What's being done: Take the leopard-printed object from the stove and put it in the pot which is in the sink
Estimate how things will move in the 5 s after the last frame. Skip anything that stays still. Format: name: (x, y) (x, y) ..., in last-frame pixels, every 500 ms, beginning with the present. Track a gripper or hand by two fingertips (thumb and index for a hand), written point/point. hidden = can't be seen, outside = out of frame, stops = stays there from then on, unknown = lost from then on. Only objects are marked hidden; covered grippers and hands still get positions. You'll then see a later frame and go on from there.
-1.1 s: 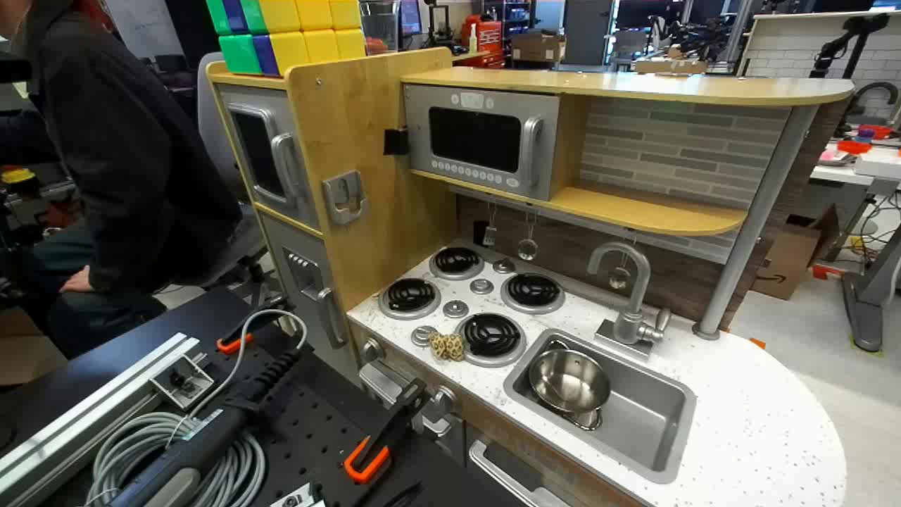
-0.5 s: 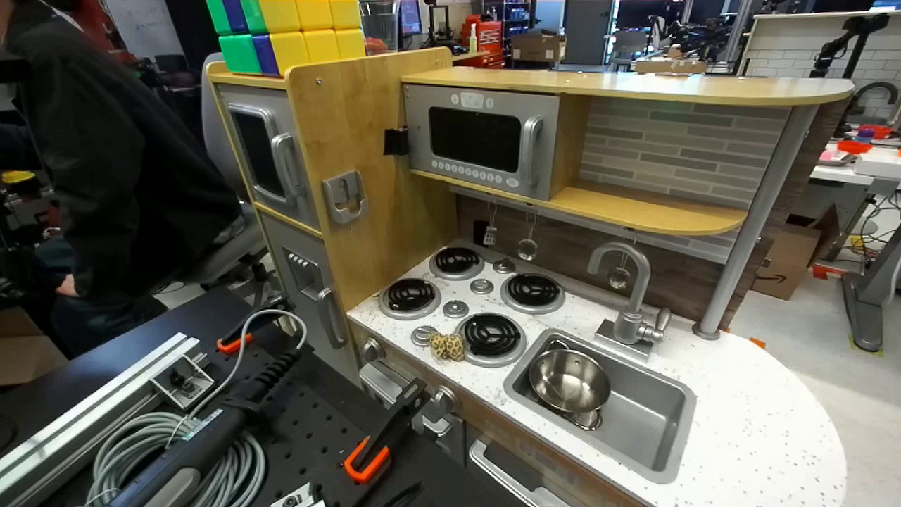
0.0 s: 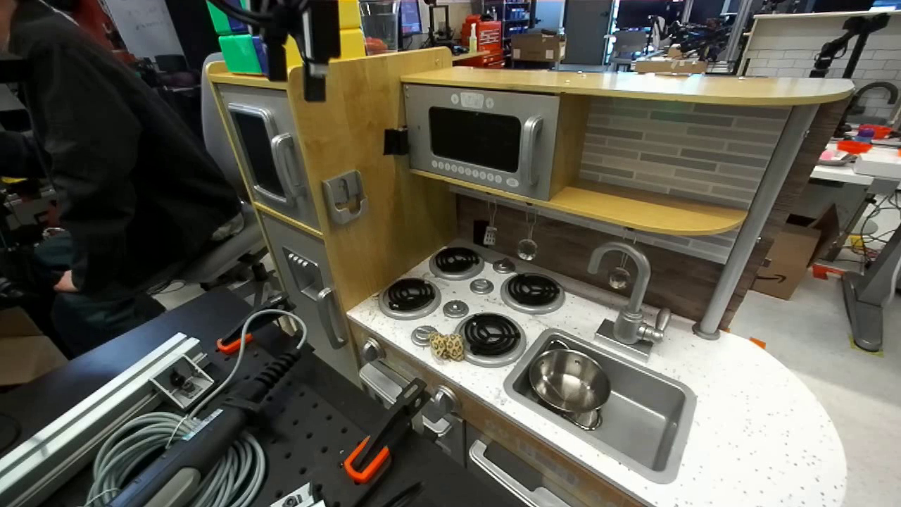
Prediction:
leopard-print plush toy: (446, 346) (446, 346) (446, 346) (446, 346) (446, 346) (446, 346) (446, 346) (446, 346) (450, 343) (460, 331) (515, 306)
human hand: (62, 280)/(54, 289) (103, 268)/(93, 282) (112, 265)/(103, 279) (124, 274)/(113, 289) (116, 278)/(105, 293) (77, 284)/(68, 296) (54, 285)/(47, 295) (55, 282)/(50, 291) (52, 287)/(44, 297) stops
gripper: (315, 100)/(281, 83) (377, 209)/(352, 187) (380, 215)/(356, 193) (410, 237)/(396, 212) (444, 300)/(440, 274) (449, 345)/(451, 320) (452, 339)/(454, 311) (437, 341)/(442, 312) (443, 356)/(448, 327) (448, 345)/(451, 328) (500, 315)/(502, 309)

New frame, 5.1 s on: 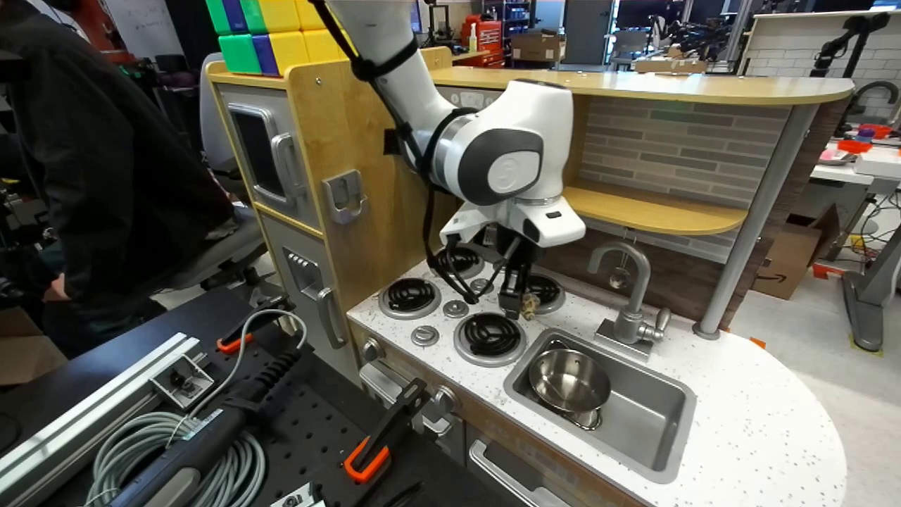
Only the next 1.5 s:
leopard-print plush toy: (522, 303) (553, 348) (560, 373) (563, 389)
human hand: (52, 287)/(44, 297) (39, 255)/(31, 265) (14, 196)/(7, 206) outside
gripper: (511, 319)/(513, 313) (542, 366)/(546, 360) (536, 361)/(550, 343) (513, 304)/(523, 272)

